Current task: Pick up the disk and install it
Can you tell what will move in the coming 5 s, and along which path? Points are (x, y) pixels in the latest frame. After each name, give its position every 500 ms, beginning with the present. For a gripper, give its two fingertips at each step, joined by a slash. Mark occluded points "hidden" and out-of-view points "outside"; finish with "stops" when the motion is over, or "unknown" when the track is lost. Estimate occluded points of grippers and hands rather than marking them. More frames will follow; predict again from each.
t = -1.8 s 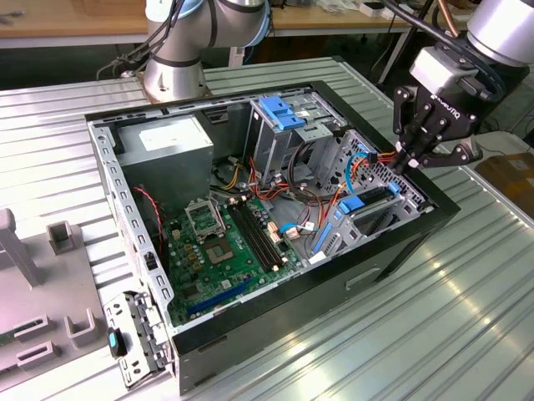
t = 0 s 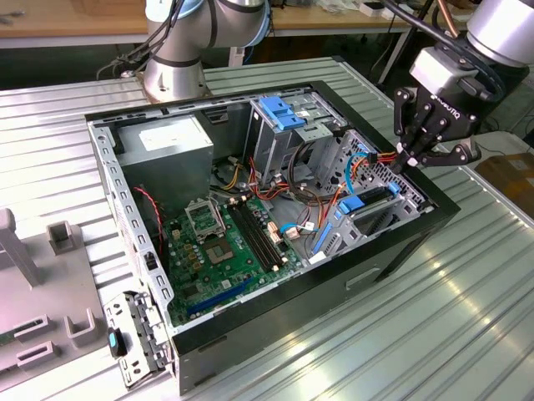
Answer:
gripper: (400, 167)/(400, 167) (403, 164)/(403, 165) (406, 159)/(406, 160) (407, 158)/(407, 159) (405, 156)/(410, 160) (400, 155)/(413, 164) (400, 156)/(413, 165) (399, 148)/(412, 156) (393, 145)/(406, 152) (395, 146)/(408, 153) (397, 146)/(411, 152)

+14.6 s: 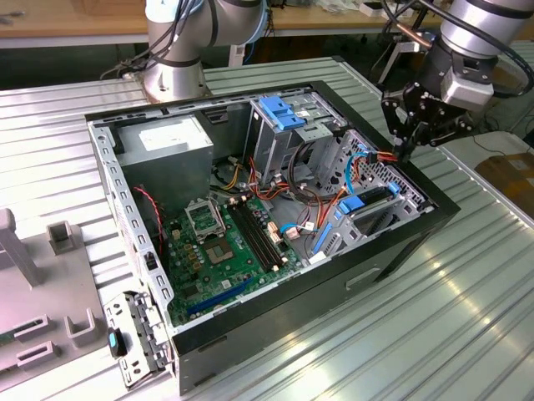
power connector with red and orange wires: (399, 157) (396, 160) (392, 162) (391, 163) (389, 164) (386, 165) (385, 167) (383, 170) (382, 174) (381, 177) (380, 181)
gripper: (401, 153)/(405, 154) (393, 155)/(398, 157) (394, 157)/(398, 159) (394, 158)/(398, 160) (394, 159)/(398, 161) (390, 161)/(394, 163) (389, 164)/(393, 167) (388, 164)/(392, 167) (392, 168)/(395, 172) (389, 170)/(392, 173) (388, 176)/(392, 180)

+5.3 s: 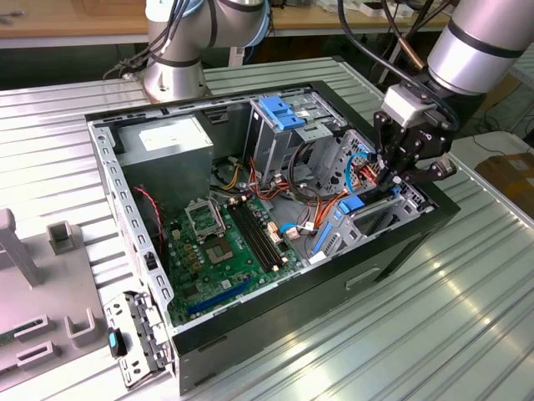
gripper: (385, 181)/(388, 184) (384, 180)/(387, 184) (384, 181)/(387, 184) (383, 180)/(386, 184) (380, 180)/(383, 183) (380, 184)/(383, 188) (385, 180)/(386, 181) (385, 180)/(386, 181) (385, 180)/(386, 181) (392, 169)/(392, 169) (385, 154)/(385, 155)

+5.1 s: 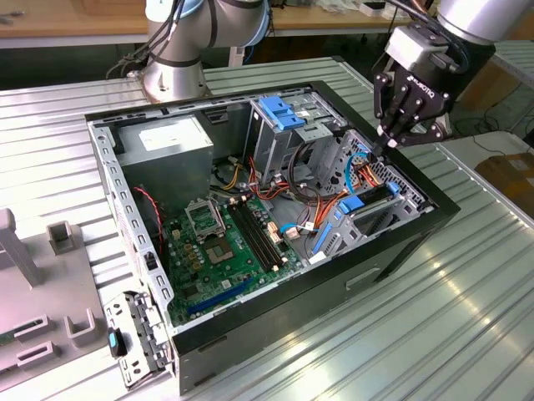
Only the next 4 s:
gripper: (383, 152)/(383, 152) (381, 152)/(382, 153) (374, 146)/(383, 155) (374, 144)/(383, 153) (371, 149)/(380, 156) (376, 154)/(376, 154) (376, 155)/(377, 155) (377, 157)/(381, 160) (378, 162)/(382, 165)

